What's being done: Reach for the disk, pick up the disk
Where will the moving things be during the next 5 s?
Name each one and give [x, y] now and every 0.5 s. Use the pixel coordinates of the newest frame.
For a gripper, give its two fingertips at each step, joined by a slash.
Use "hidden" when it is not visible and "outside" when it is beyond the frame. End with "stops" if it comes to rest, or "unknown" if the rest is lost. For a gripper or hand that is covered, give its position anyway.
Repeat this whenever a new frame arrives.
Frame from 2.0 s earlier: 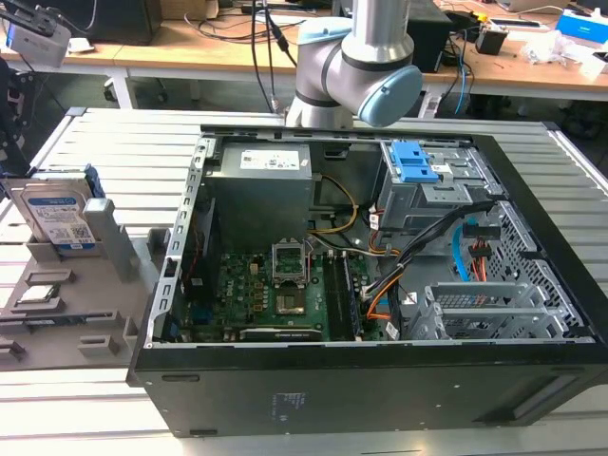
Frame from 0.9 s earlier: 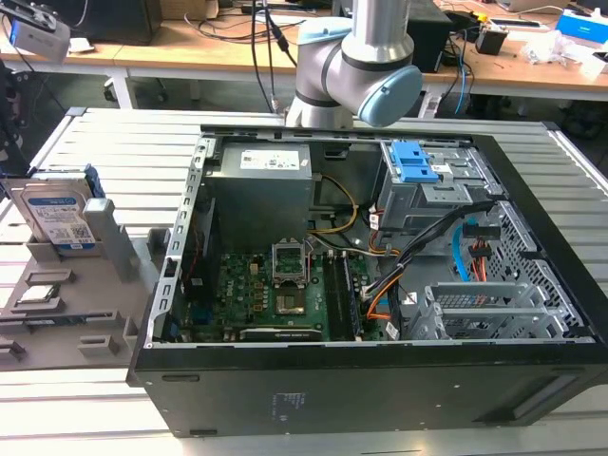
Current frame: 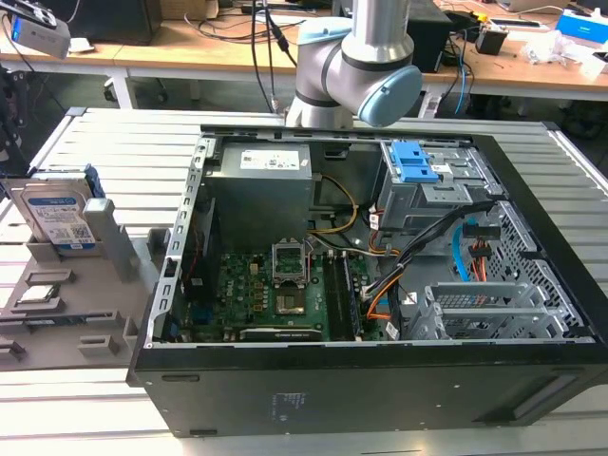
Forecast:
black robot gripper: [21, 177]/[26, 172] [21, 177]/[26, 172] [18, 179]/[27, 168] [9, 185]/[29, 159] [11, 182]/[31, 156] [12, 178]/[32, 153] [8, 176]/[27, 151] [0, 175]/[18, 149] stops

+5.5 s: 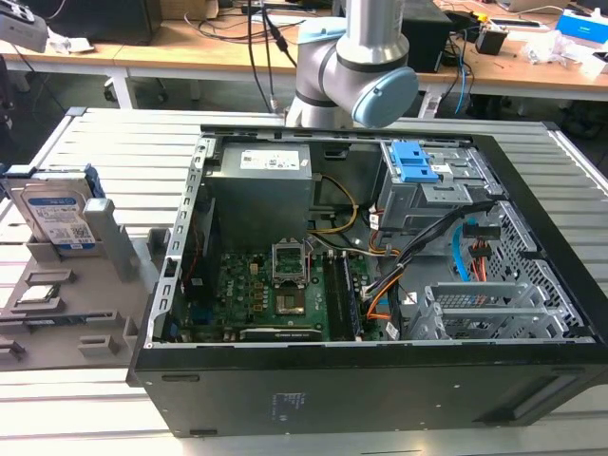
black robot gripper: [0, 178]/[14, 152] [0, 181]/[18, 156] [1, 184]/[22, 158] [6, 185]/[27, 161] [16, 193]/[35, 168] [23, 201]/[41, 176] [27, 207]/[45, 181] [29, 207]/[45, 184] [32, 205]/[40, 191] stops

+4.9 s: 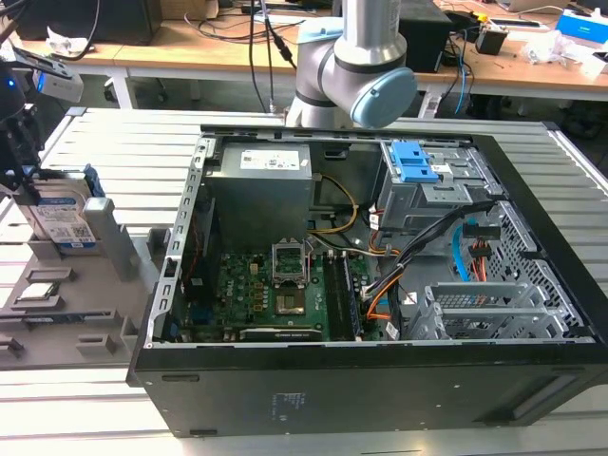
hard disk in blue caddy: [61, 212] [60, 211] [60, 210] [60, 209] [58, 205] [57, 203] [56, 200] [54, 197] [53, 193] [51, 190] [50, 186]
black robot gripper: [32, 204]/[39, 193] [32, 204]/[39, 192] [32, 203]/[38, 192] [31, 202]/[37, 190] [28, 199]/[35, 187] [26, 196]/[34, 185] [24, 192]/[32, 181] [22, 188]/[30, 177] [20, 184]/[28, 172] [18, 179]/[25, 168] [15, 174]/[22, 163]

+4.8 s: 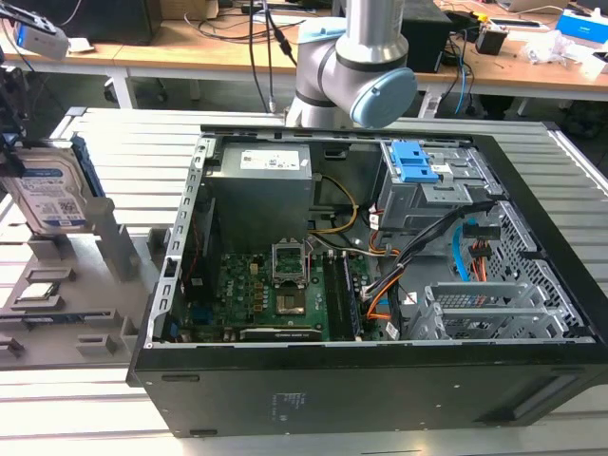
hard disk in blue caddy: [50, 188] [49, 183] [47, 179] [45, 172] [42, 166] [40, 160] [37, 154] [34, 148] [32, 141] [29, 134] [26, 127]
black robot gripper: [16, 177]/[24, 165] [13, 171]/[20, 159] [10, 165]/[18, 154] [7, 159]/[14, 147] [3, 152]/[11, 140] [2, 145]/[7, 134] [0, 140]/[5, 128] outside outside outside outside

